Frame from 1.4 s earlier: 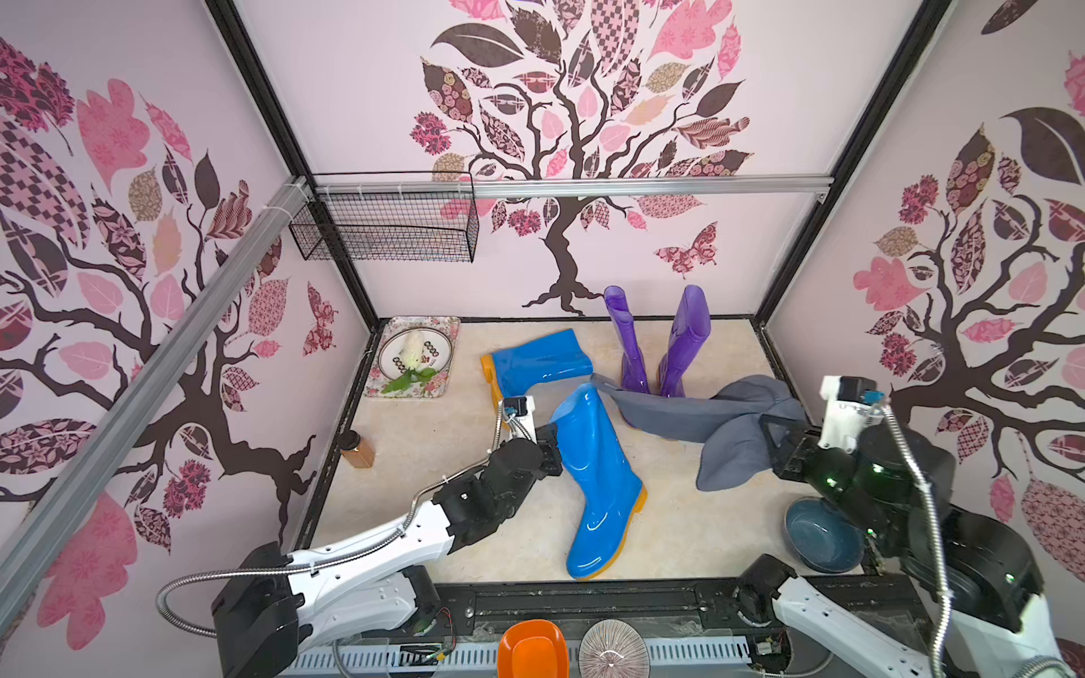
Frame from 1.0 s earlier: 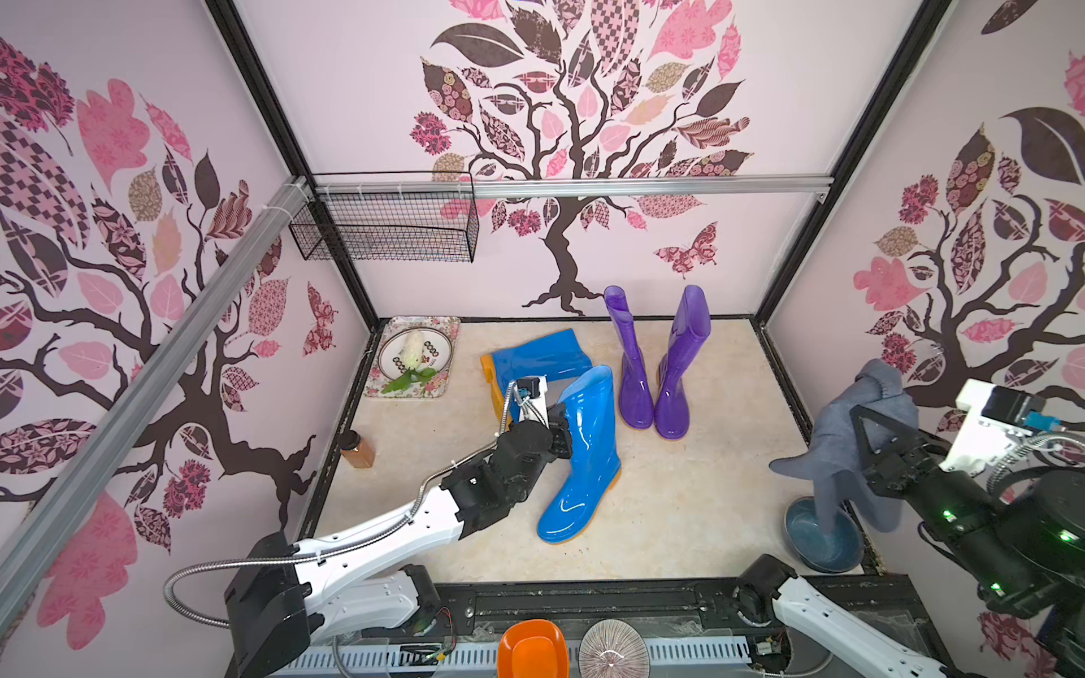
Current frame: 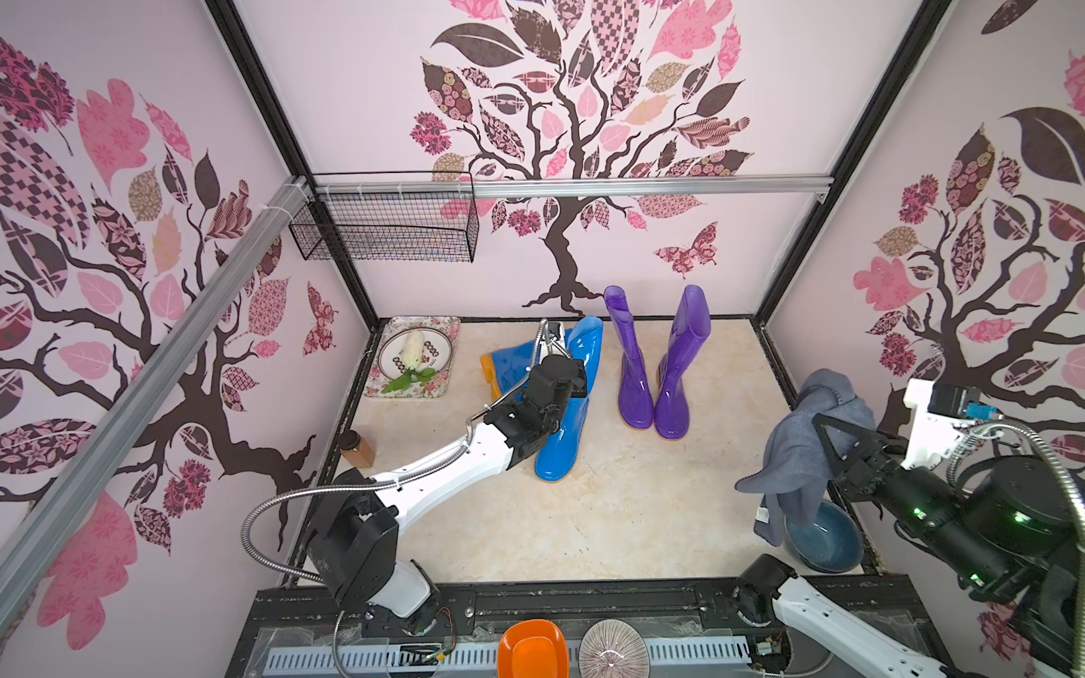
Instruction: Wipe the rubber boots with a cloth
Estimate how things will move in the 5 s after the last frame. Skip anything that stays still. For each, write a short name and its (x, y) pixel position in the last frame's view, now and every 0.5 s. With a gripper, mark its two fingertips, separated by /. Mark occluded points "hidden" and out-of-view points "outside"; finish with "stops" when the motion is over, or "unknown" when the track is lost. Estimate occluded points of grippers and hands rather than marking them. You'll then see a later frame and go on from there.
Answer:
blue rubber boot: (531, 368) (531, 368) (531, 368) (531, 368) (531, 368) (531, 368) (530, 368) (518, 361) (478, 338) (465, 380) (570, 464)
grey cloth: (804, 454) (788, 451) (772, 448) (762, 447) (750, 453) (732, 458) (726, 460) (725, 461) (723, 462) (728, 457) (751, 437)
robot's left gripper: (567, 351)/(569, 351) (577, 338)/(579, 338) (573, 339)/(579, 338) (549, 339)/(583, 332) (476, 393)/(507, 376) (483, 418)/(512, 399) (495, 404)/(508, 397) (479, 395)/(484, 393) (436, 385)/(442, 381) (409, 427)/(415, 423) (494, 473)/(502, 473)
robot's right gripper: (816, 415)/(823, 416) (807, 419)/(814, 420) (790, 423)/(797, 423) (784, 424)/(791, 424) (773, 427)/(779, 426) (749, 429)/(755, 428) (740, 433)/(746, 432) (739, 435)/(746, 434) (738, 436)/(744, 435) (745, 430)/(751, 429) (788, 400)/(795, 400)

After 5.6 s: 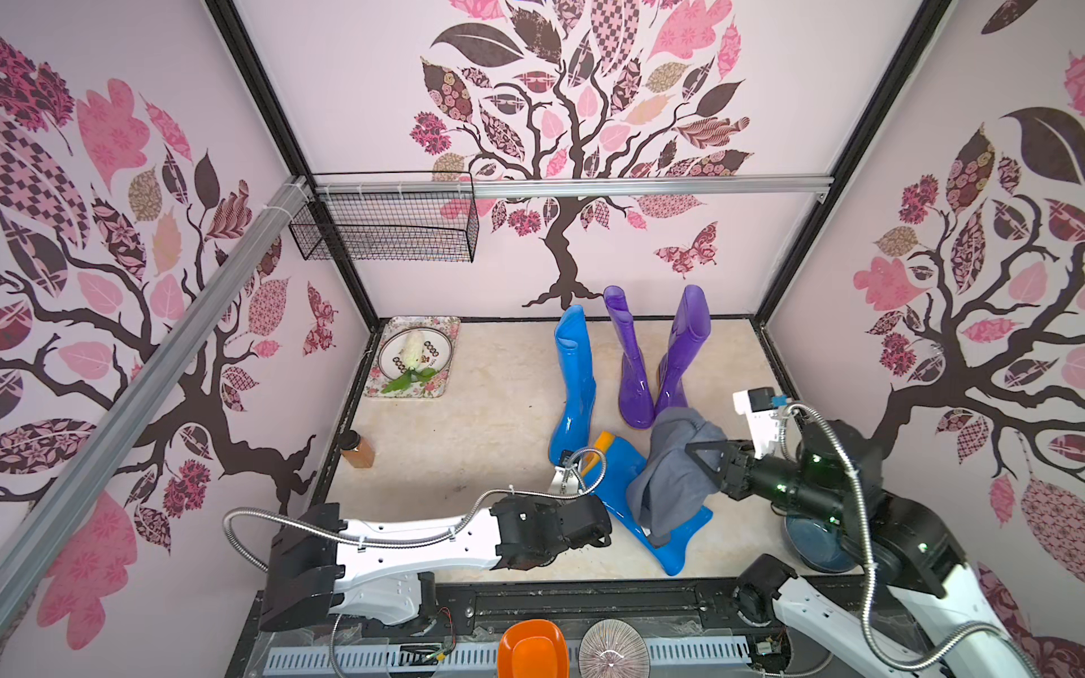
blue rubber boot: (639, 503) (651, 527) (649, 527) (644, 520) (646, 520) (640, 524) stops
grey cloth: (676, 475) (653, 514) (643, 512) (637, 505) (641, 508) (635, 508) (633, 510) (629, 519) (623, 533) (615, 554) (615, 566)
robot's left gripper: (569, 501)/(576, 503) (582, 528)/(588, 531) (582, 527)/(588, 529) (579, 523)/(585, 525) (580, 524)/(586, 526) (576, 525)/(591, 531) (572, 545)/(588, 556) (570, 556)/(581, 564) (568, 553)/(586, 568) (565, 557)/(573, 563) (574, 559)/(582, 565)
robot's right gripper: (688, 447)/(692, 446) (659, 494)/(664, 495) (629, 494)/(634, 495) (633, 486)/(638, 487) (623, 496)/(628, 497) (614, 475)/(619, 476) (620, 479)/(624, 480) (612, 494)/(616, 494) (601, 524)/(605, 522) (604, 531)/(608, 529) (610, 530)/(614, 528)

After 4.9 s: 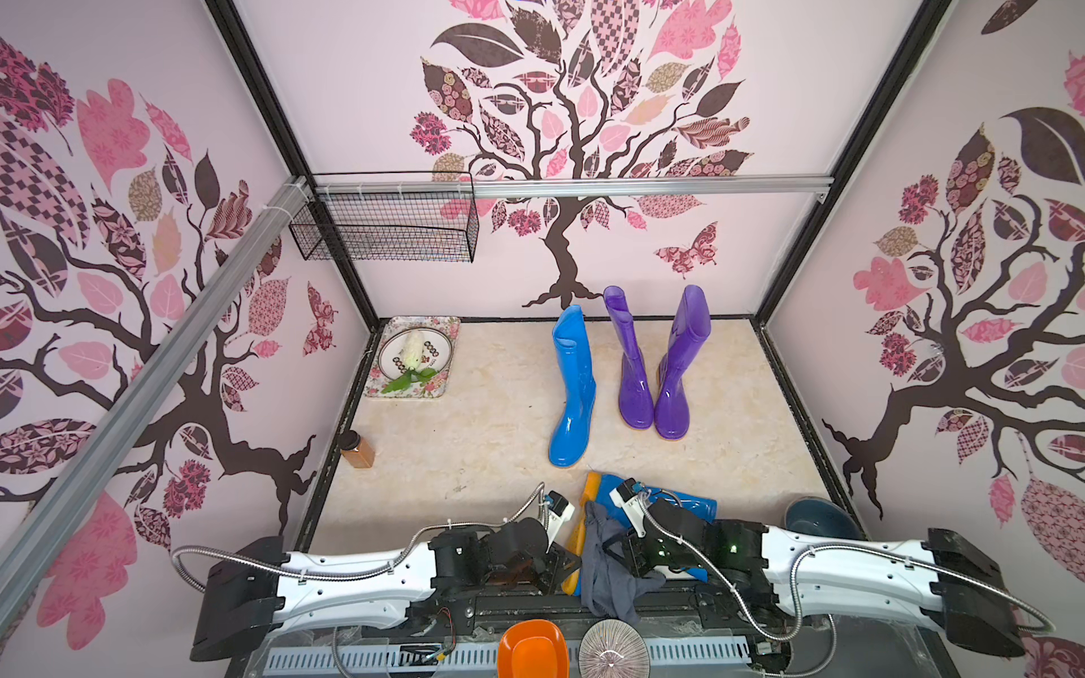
grey cloth: (617, 564) (609, 573) (620, 551) (617, 526) (624, 520) (624, 520) (626, 525) (625, 533) (624, 543) (634, 537) (643, 531)
robot's left gripper: (573, 559)/(580, 564) (571, 557)/(579, 562) (570, 556)/(578, 561) (572, 557)/(580, 562) (573, 557)/(580, 562) (572, 556)/(579, 562) (570, 555)/(579, 561) (571, 549)/(581, 555) (570, 545)/(580, 552) stops
robot's right gripper: (604, 546)/(609, 543) (597, 564)/(600, 560) (616, 509)/(621, 508) (599, 479)/(604, 479) (611, 475)/(615, 475) (627, 469)/(632, 470) (608, 484)/(613, 484) (624, 504)/(629, 504) (616, 514)/(641, 516) (604, 520)/(639, 517) (635, 510)/(638, 510)

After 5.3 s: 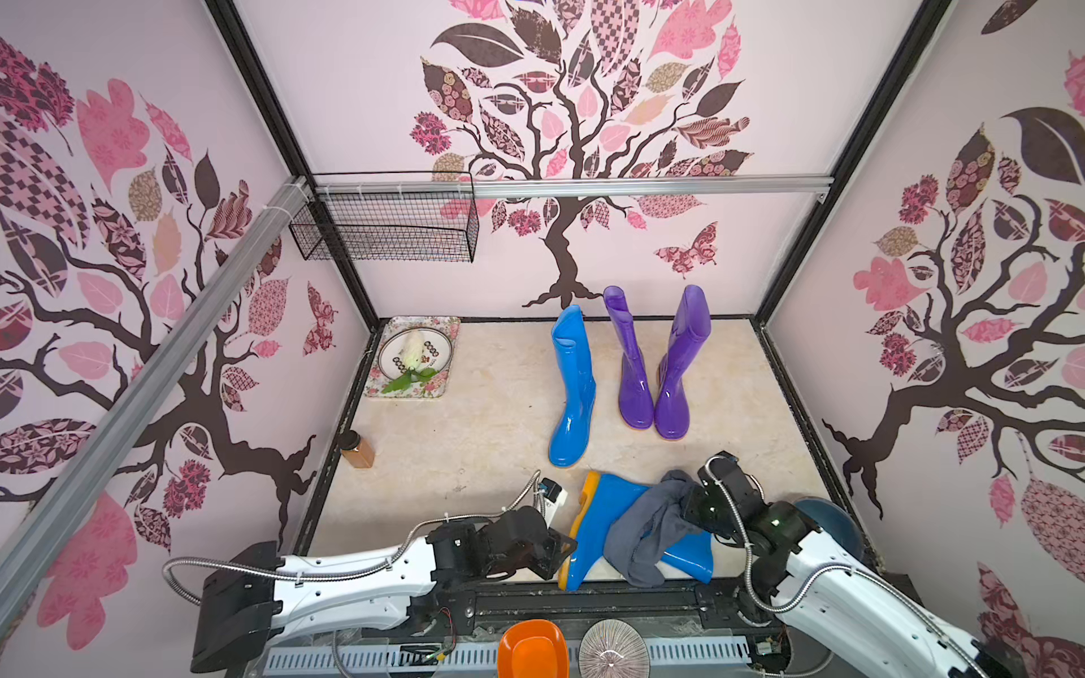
grey cloth: (649, 527) (637, 528) (636, 528) (636, 526) (630, 525) (641, 530) (626, 538) (612, 546) (632, 547) (618, 518) (620, 512)
robot's left gripper: (564, 539)/(575, 546) (556, 526)/(568, 532) (558, 526)/(571, 532) (561, 525)/(574, 531) (559, 524)/(572, 529) (560, 516)/(574, 521) (543, 502)/(557, 503) stops
robot's right gripper: (680, 503)/(684, 505) (638, 490)/(642, 491) (673, 499)/(677, 501) (649, 497)/(652, 499) (672, 496)/(675, 498) (659, 508)/(664, 510) (674, 534)/(679, 535) (629, 542)/(634, 542) (675, 541)/(680, 541) (636, 475)/(640, 476) (612, 457)/(616, 458)

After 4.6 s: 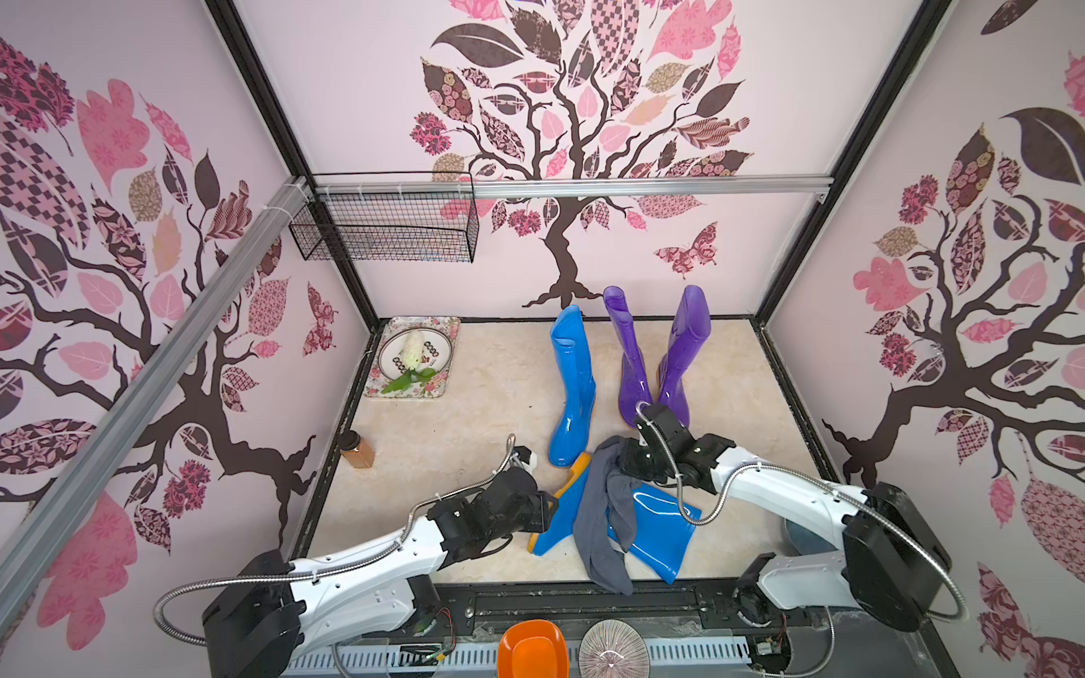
blue rubber boot: (615, 514) (616, 513) (616, 513) (615, 516) (614, 516) (614, 515) (610, 501) (605, 485) stops
grey cloth: (607, 512) (623, 512) (628, 521) (623, 538) (609, 545) (582, 554) (612, 533) (669, 489) (772, 428) (809, 417) (815, 424)
robot's left gripper: (543, 504)/(557, 504) (543, 504)/(557, 505) (545, 504)/(559, 504) (547, 503)/(561, 503) (546, 502)/(562, 503) (547, 502)/(562, 502) (547, 501)/(563, 499) (535, 490)/(558, 496) (615, 501)/(638, 533) (647, 499)/(662, 533) (652, 502)/(657, 513)
robot's right gripper: (618, 461)/(622, 462) (631, 463)/(635, 464) (680, 505)/(684, 507) (634, 543)/(638, 542) (640, 538)/(644, 538) (562, 558)/(565, 557) (614, 524)/(618, 524) (687, 457)/(691, 458) (805, 393)/(811, 395) (830, 394)/(836, 395) (834, 400)/(840, 401)

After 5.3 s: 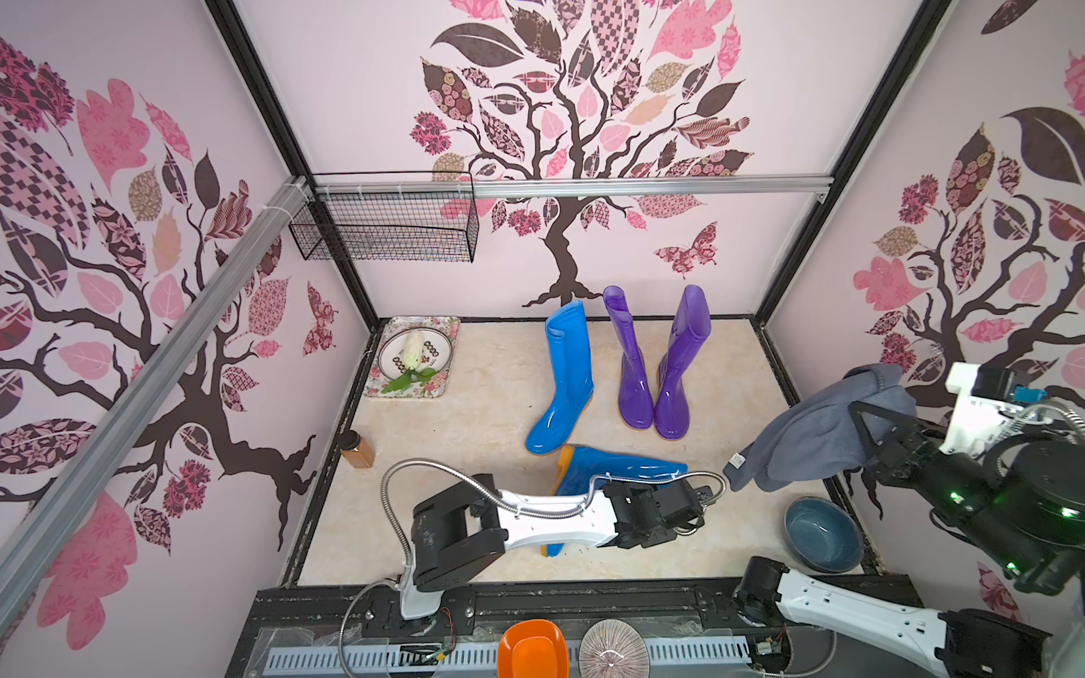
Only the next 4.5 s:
blue rubber boot: (609, 488) (675, 508) (628, 500) (610, 501) (600, 504) stops
grey cloth: (824, 427) (841, 429) (715, 467) (671, 487) (647, 503) (618, 520) (610, 533) stops
robot's left gripper: (660, 504)/(661, 506) (670, 459)/(672, 461) (581, 467)/(583, 468) (563, 482)/(565, 483) (563, 467)/(565, 467) (562, 449)/(564, 449) stops
robot's right gripper: (852, 403)/(858, 404) (866, 403)/(872, 405) (722, 447)/(727, 446) (667, 479)/(671, 478) (640, 489)/(643, 488) (598, 534)/(600, 531) (614, 510)/(618, 509) (580, 563)/(583, 559) (610, 525)/(614, 523) (587, 557)/(590, 553)

